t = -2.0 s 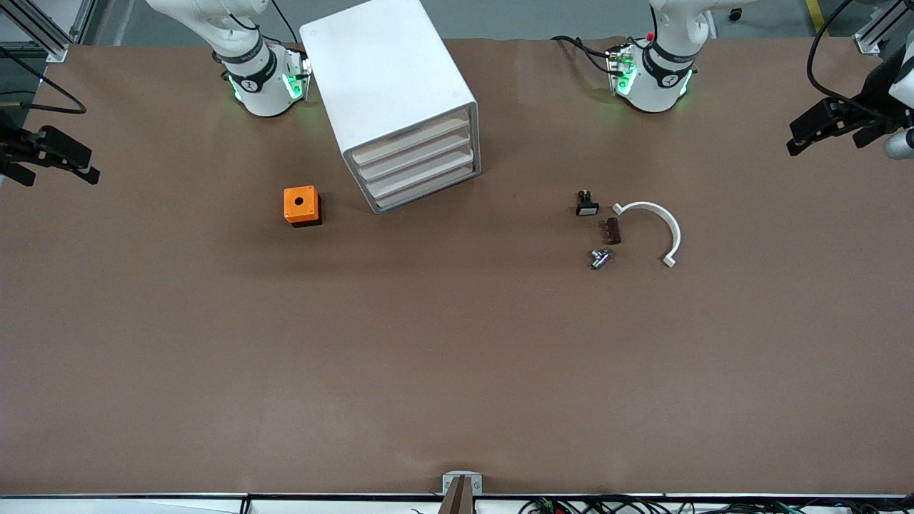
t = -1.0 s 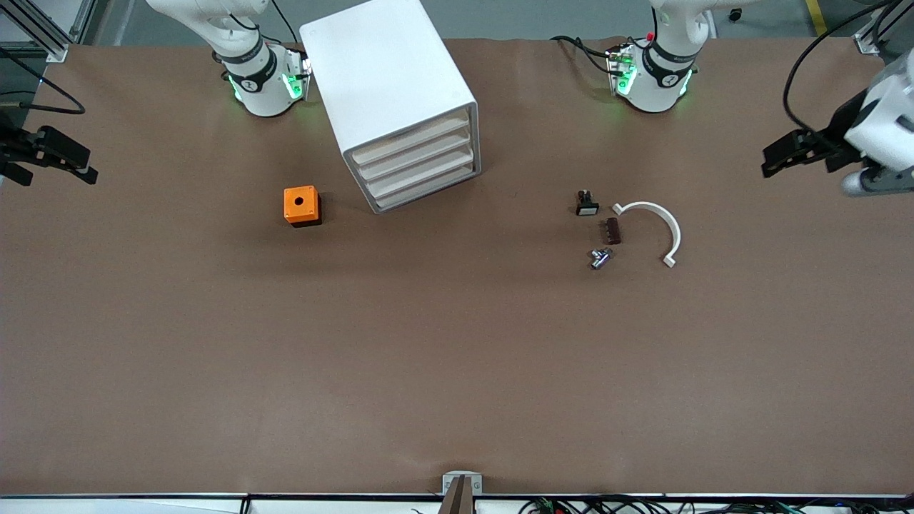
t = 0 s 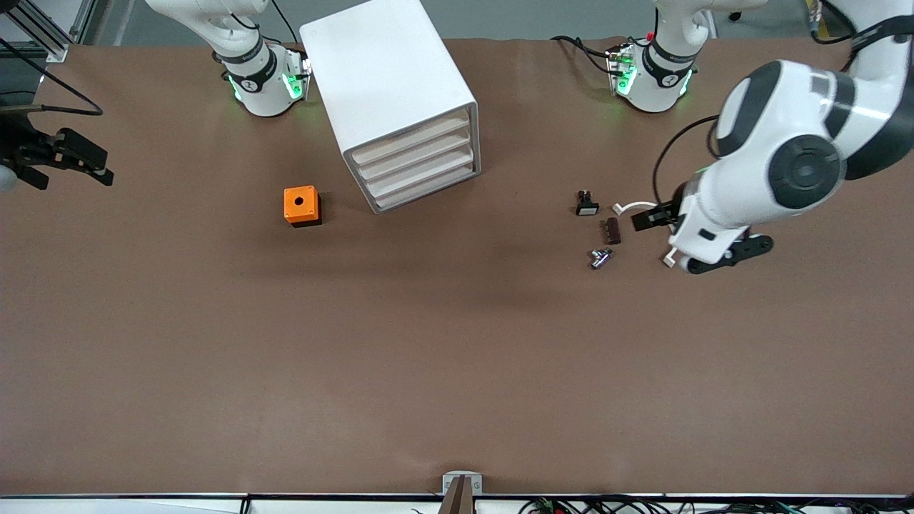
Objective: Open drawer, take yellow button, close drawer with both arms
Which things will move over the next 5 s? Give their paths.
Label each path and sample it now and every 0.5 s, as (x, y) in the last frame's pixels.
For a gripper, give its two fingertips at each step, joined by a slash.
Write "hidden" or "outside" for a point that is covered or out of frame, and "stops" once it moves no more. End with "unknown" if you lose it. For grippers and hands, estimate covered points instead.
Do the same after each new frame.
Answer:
white cabinet drawer: (390, 87) (390, 87) (390, 87) (390, 87) (390, 87) (390, 87) (390, 87) (391, 91) (406, 122) (416, 144) (418, 150)
yellow button with black body: hidden hidden hidden hidden hidden hidden hidden hidden (413, 148) (425, 167) (426, 176)
robot's left gripper: (644, 221)/(691, 206) (574, 227)/(605, 195) (515, 206)/(523, 166) (474, 186)/(477, 148) (450, 172)/(447, 137) (439, 153)/(436, 127) (432, 139)/(430, 123) (432, 136)/(431, 130) (448, 163)/(447, 158) (460, 183)/(458, 178) (464, 194)/(461, 183)
robot's right gripper: (49, 184)/(109, 181) (62, 188)/(121, 183) (120, 174)/(176, 180) (186, 143)/(240, 169) (224, 153)/(274, 179) (284, 148)/(322, 183) (305, 139)/(338, 176) (309, 137)/(342, 174) (341, 135)/(373, 173) (385, 144)/(414, 181) (411, 152)/(437, 188)

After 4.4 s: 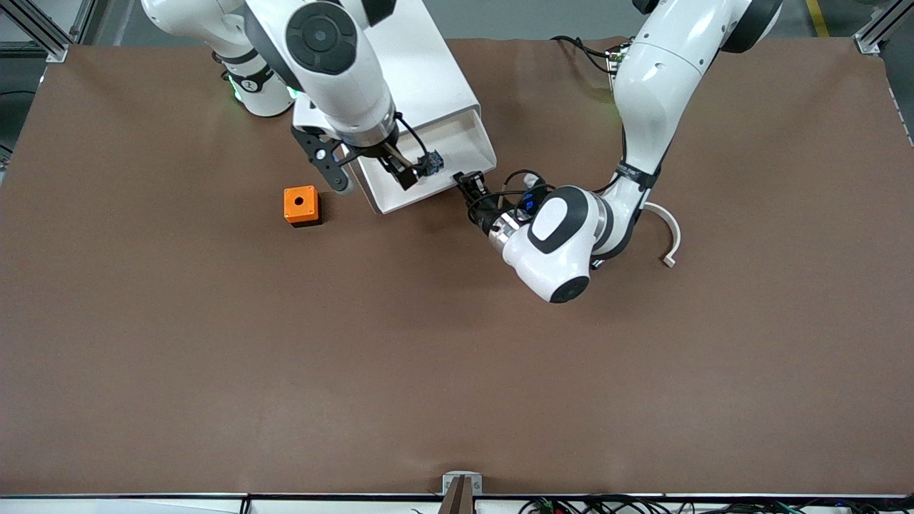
white cabinet drawer: (416, 143) (418, 149) (420, 154) (421, 157) (421, 157) (421, 157) (421, 157) (421, 157) (421, 157) (416, 145) (407, 125)
yellow button with black body: (424, 166) (426, 174) (428, 182) (428, 187) (427, 187) (429, 184) (369, 188) (280, 204) (216, 221) (192, 239) (179, 257)
robot's left gripper: (458, 180)/(457, 175) (462, 187)/(460, 181) (480, 218)/(474, 189) (496, 232)/(489, 199) (515, 247)/(510, 213) (518, 248)/(513, 214) (511, 243)/(509, 208) (514, 252)/(526, 212) (495, 249)/(524, 216) (448, 229)/(483, 207) (428, 195)/(465, 178)
robot's right gripper: (376, 142)/(405, 179) (409, 151)/(436, 187) (413, 157)/(439, 192) (420, 159)/(445, 193) (420, 162)/(442, 192) (428, 167)/(439, 183) (392, 162)/(405, 179) (284, 178)/(304, 191) (218, 201)/(241, 208) (166, 227)/(190, 229) (152, 249)/(174, 251)

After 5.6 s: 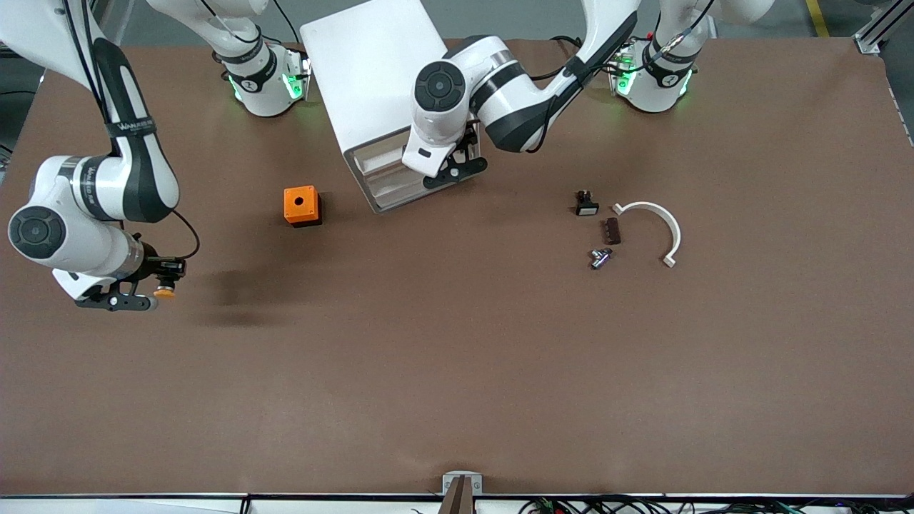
yellow button with black body: (166, 278) (159, 286) (151, 297) stops
robot's left gripper: (420, 161)/(458, 148) (414, 152)/(451, 140) (416, 156)/(453, 143) (471, 234)/(507, 212) (553, 292)/(589, 268) (669, 315)/(710, 293) (728, 259)/(776, 234) (764, 237)/(821, 223) (763, 205)/(822, 197) (765, 198)/(826, 192) (772, 194)/(833, 187)
robot's right gripper: (160, 271)/(179, 272) (153, 279)/(171, 281) (145, 290)/(163, 292) (144, 292)/(169, 294) (126, 293)/(165, 296) (115, 272)/(159, 274) (106, 237)/(154, 241) (115, 199)/(165, 200) (114, 176)/(165, 177) (87, 157)/(141, 158) (74, 155)/(131, 156)

